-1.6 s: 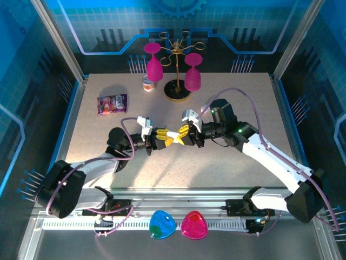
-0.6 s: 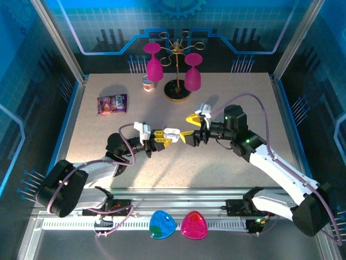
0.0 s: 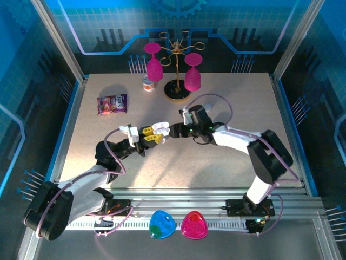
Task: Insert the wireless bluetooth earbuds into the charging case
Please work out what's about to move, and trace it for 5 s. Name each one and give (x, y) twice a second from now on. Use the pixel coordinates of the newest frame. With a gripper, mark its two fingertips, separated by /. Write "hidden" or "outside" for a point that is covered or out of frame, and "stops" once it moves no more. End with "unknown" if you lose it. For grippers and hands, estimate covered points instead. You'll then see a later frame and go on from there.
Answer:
white earbud: (164, 141) hidden hidden hidden (170, 145) (170, 145) (170, 145) (170, 145) (170, 141) (169, 134) (168, 131)
robot's right gripper: (170, 131)/(179, 130) (163, 137)/(170, 136) (167, 141)/(171, 139) (167, 141)/(171, 139) (175, 133)/(179, 131) (170, 140)/(175, 139) (168, 143)/(172, 143) (169, 144)/(172, 143) (181, 135)/(183, 134) (176, 126)/(179, 124) (171, 125)/(173, 124)

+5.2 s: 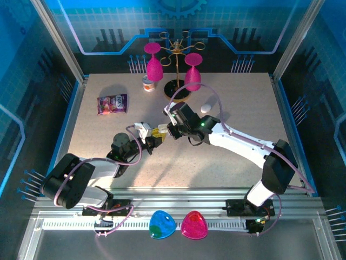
white charging case: (164, 130) (164, 129) (164, 128) (167, 130) (169, 131) (168, 130) (168, 129) (168, 127) (166, 124) (164, 121) (163, 120)
white earbud: (167, 132) (166, 131) hidden hidden (174, 131) (174, 131) (174, 130) (174, 129) (172, 126) (170, 122) (169, 121)
robot's left gripper: (163, 131)/(165, 133) (163, 130)/(165, 132) (163, 130)/(165, 132) (165, 129)/(166, 131) (167, 132)/(168, 134) (167, 131)/(168, 133) (167, 129)/(168, 131) (167, 128)/(168, 130) (165, 126)/(167, 128) (163, 122)/(164, 124) (163, 122)/(164, 124)
robot's right gripper: (171, 127)/(173, 125) (171, 128)/(172, 126) (168, 130)/(174, 125) (181, 123)/(188, 121) (178, 125)/(183, 123) (178, 127)/(183, 125) (178, 129)/(183, 127) (180, 126)/(185, 125) (183, 125)/(192, 123) (170, 125)/(181, 122) (169, 124)/(177, 123)

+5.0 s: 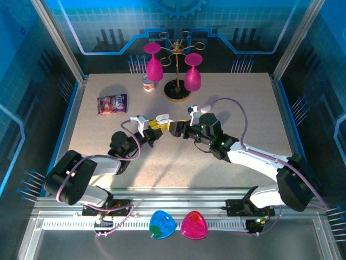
robot's right gripper: (169, 124)/(178, 123) (170, 123)/(176, 123) (170, 125)/(174, 124) (170, 123)/(173, 123) (170, 124)/(173, 123) (173, 116)/(179, 116) (170, 117)/(173, 119) (171, 118)/(172, 119) (173, 117)/(174, 118) (170, 120)/(172, 120) (163, 120)/(166, 119)

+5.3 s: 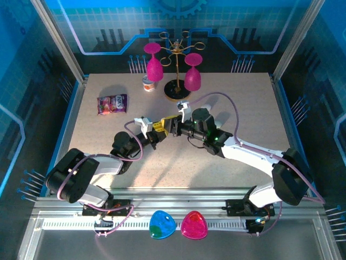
white charging case: (168, 123) (167, 123) (167, 123) (164, 122) (160, 120) (159, 120) (157, 121) stops
white earbud: hidden hidden hidden hidden (162, 133) (162, 133) (162, 133) (161, 137) (160, 145) stops
robot's left gripper: (167, 125)/(169, 127) (167, 124)/(168, 126) (167, 124)/(168, 126) (166, 124)/(168, 126) (157, 120)/(159, 122) (154, 122)/(156, 124) stops
robot's right gripper: (163, 121)/(166, 120) (162, 121)/(165, 120) (164, 122)/(169, 120) (165, 122)/(173, 119) (178, 122)/(186, 122) (160, 127)/(166, 127) (153, 128)/(159, 127) (151, 136)/(156, 134) (152, 147)/(156, 143) (162, 140)/(169, 139) (162, 142)/(167, 142)

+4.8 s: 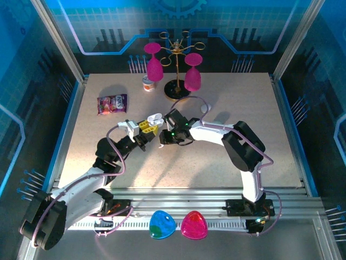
white charging case: (156, 120) (156, 120) (156, 121) (157, 122) (159, 123) (165, 128) (166, 130) stops
white earbud: (159, 121) (159, 121) (160, 122) (161, 123) (161, 123) hidden hidden hidden hidden hidden (171, 132)
white earbud: (161, 147) (161, 147) (166, 142) (171, 138) (174, 133) (165, 130) stops
robot's left gripper: (154, 122)/(156, 125) (154, 122)/(156, 125) (155, 123)/(157, 125) (155, 123)/(157, 125) (157, 126)/(159, 128) (165, 129)/(166, 132) (165, 131)/(166, 133) (165, 132)/(166, 134) stops
robot's right gripper: (162, 141)/(167, 140) (161, 143)/(166, 143) (160, 145)/(164, 144) (163, 144)/(166, 144) (180, 127)/(182, 126) (173, 126)/(174, 124) (173, 126)/(174, 125) (173, 129)/(173, 127) (172, 131)/(173, 129) (173, 131)/(174, 129) (171, 135)/(173, 128)

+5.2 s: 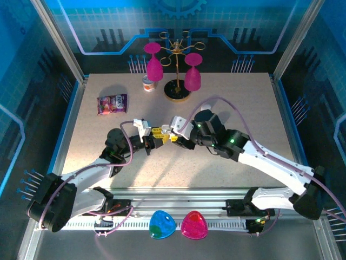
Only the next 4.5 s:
white charging case: (168, 131) (169, 132) (171, 135) (171, 136) (172, 140) (185, 127) (192, 133) stops
robot's left gripper: (167, 132)/(168, 135) (169, 134)/(170, 136) (169, 135)/(170, 137) (170, 135)/(171, 138) (171, 138)/(171, 141) (166, 125)/(173, 144) (166, 136)/(173, 155) (147, 123)/(162, 136) (121, 124)/(139, 129) (114, 122)/(132, 123)
robot's right gripper: (173, 137)/(176, 127) (177, 121)/(185, 113) (176, 131)/(183, 121) (177, 143)/(180, 134) (176, 143)/(176, 141) (188, 128)/(189, 127) (192, 137)/(194, 138) (198, 122)/(212, 122) (227, 120)/(246, 118) (224, 121)/(242, 119)

